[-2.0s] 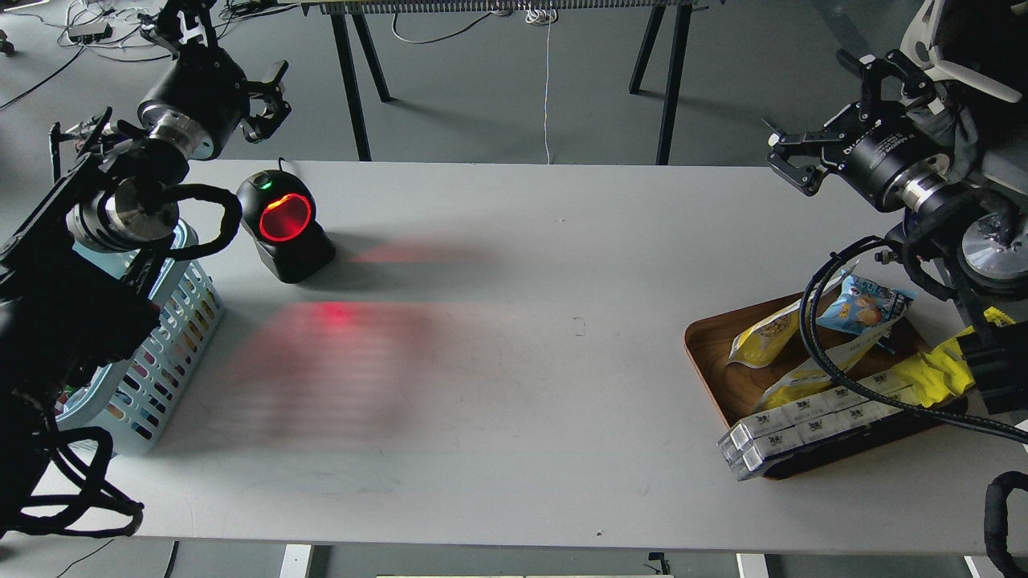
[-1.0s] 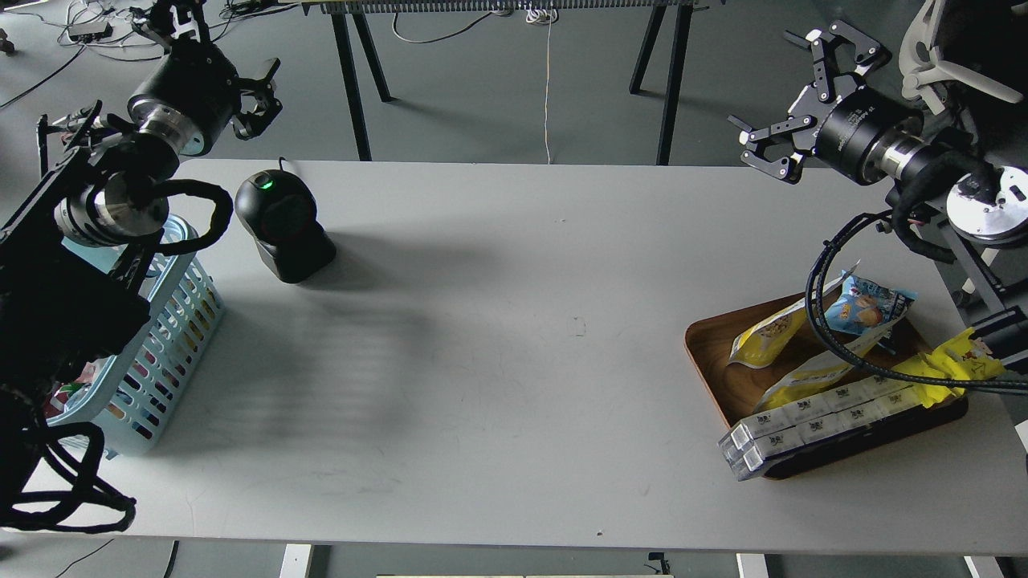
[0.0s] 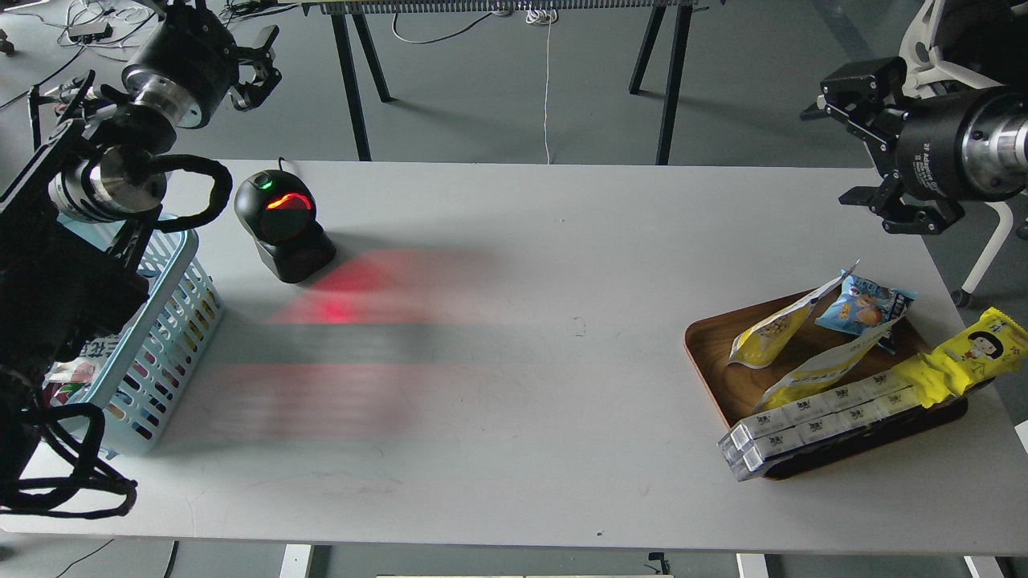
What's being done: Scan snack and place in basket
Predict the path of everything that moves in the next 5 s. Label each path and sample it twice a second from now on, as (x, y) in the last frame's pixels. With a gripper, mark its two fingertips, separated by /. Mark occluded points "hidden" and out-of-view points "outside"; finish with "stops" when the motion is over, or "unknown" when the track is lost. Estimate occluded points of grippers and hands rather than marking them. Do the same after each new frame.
yellow and white snack pouch: (781, 328) (781, 328) (781, 328) (781, 328) (783, 326) (750, 235) (654, 159) (532, 193) (416, 258) (409, 283) (427, 290)
robot's left gripper: outside/(265, 46) outside/(264, 65) outside/(264, 66) outside/(264, 66) outside/(264, 66) outside/(264, 67) outside/(264, 66) outside/(259, 63) outside/(246, 62) outside/(242, 62) outside/(238, 60)
robot's right gripper: (841, 119)/(879, 193) (809, 217)/(861, 275) (797, 270)/(838, 309) (819, 289)/(830, 299) (823, 287)/(824, 287) (797, 193)/(797, 193) (713, 83)/(713, 83) (550, 137)/(550, 137) (435, 205)/(435, 205) (436, 217)/(437, 217) (448, 223)/(448, 224)

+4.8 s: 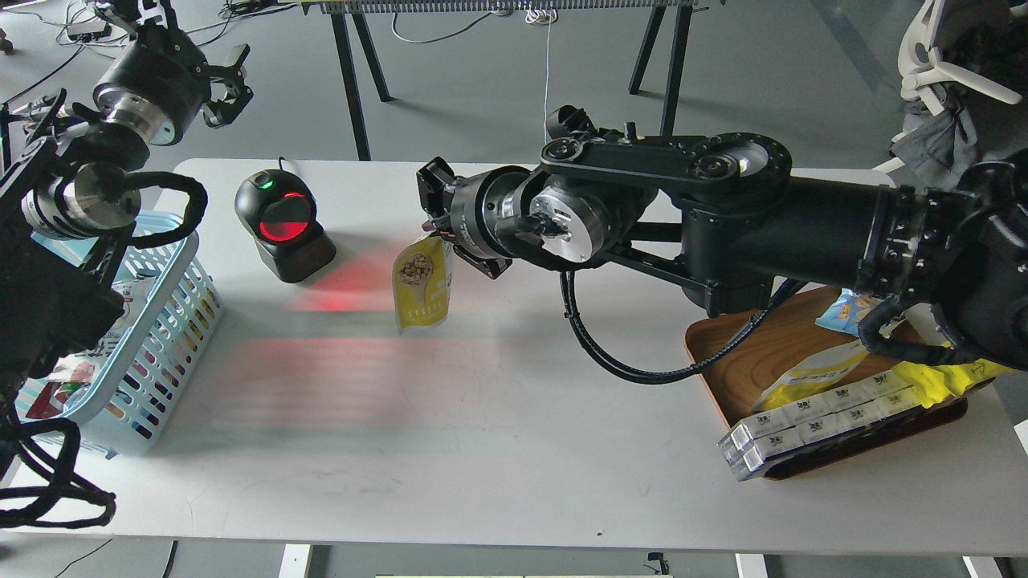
yellow and white snack pouch: (422, 281) (437, 311) (434, 329) (431, 324) (429, 319) (429, 310) stops
robot's left gripper: outside/(238, 60) outside/(229, 58) outside/(229, 58) outside/(229, 58) outside/(231, 58) outside/(231, 58) outside/(223, 53) outside (215, 58)/(170, 92) (356, 206)/(294, 156) (424, 286)/(373, 233)
robot's right gripper: (447, 220)/(447, 220) (457, 251)/(457, 251) (471, 285)/(472, 286) (470, 267)/(477, 273) (473, 250)/(480, 257) (454, 221)/(497, 264) (468, 135)/(512, 200) outside/(646, 80) (819, 40)/(756, 112) (893, 62)/(817, 117) (882, 70)/(809, 126)

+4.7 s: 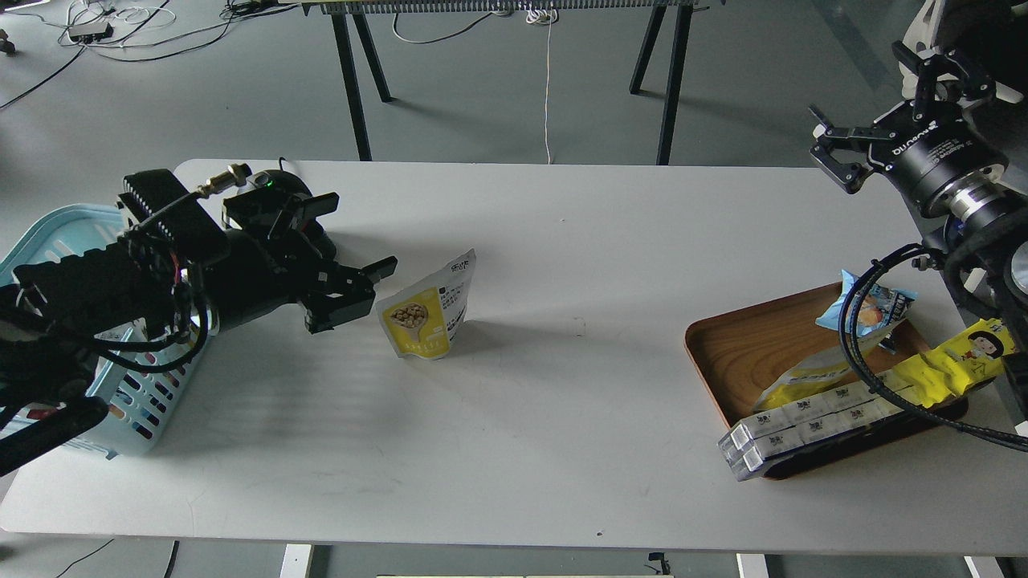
yellow and white snack pouch: (429, 310) (428, 309) (427, 308) (421, 300) (417, 273) (411, 275) (402, 288) (397, 271) (396, 250) (391, 236) (395, 222)
robot's left gripper: (391, 251)/(335, 197) (429, 287)/(399, 260) (411, 278)/(411, 278) (394, 264)/(394, 264) (378, 239)/(378, 239) (377, 236)/(377, 236) (374, 248)/(374, 248) (374, 231)/(374, 231) (377, 208)/(377, 208) (371, 190)/(371, 190) (371, 178)/(371, 178)
robot's right gripper: (886, 68)/(812, 123) (881, 71)/(808, 127) (880, 71)/(808, 127) (881, 64)/(808, 121) (875, 47)/(802, 106) stops

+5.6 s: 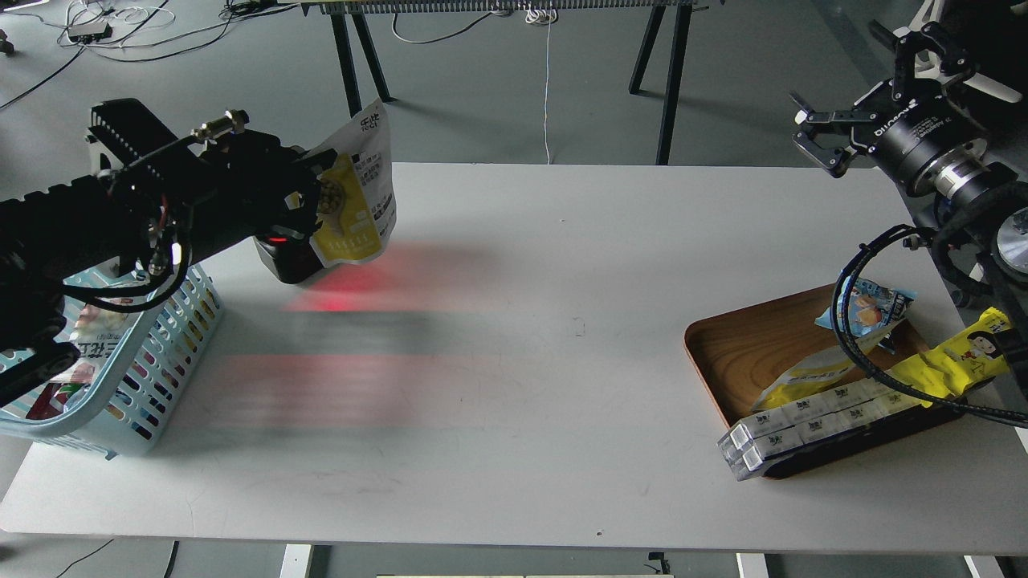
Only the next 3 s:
yellow and white snack pouch: (347, 191) (205, 142) (57, 152) (17, 251) (18, 336) (17, 348) (18, 355)
robot's left gripper: (319, 138)/(319, 138) (117, 59)/(117, 59) outside outside outside outside outside
robot's right gripper: (865, 47)/(795, 108) (864, 36)/(793, 99) (858, 31)/(787, 94) (851, 28)/(782, 92) (852, 27)/(782, 92) (848, 29)/(779, 94) (841, 13)/(772, 81)

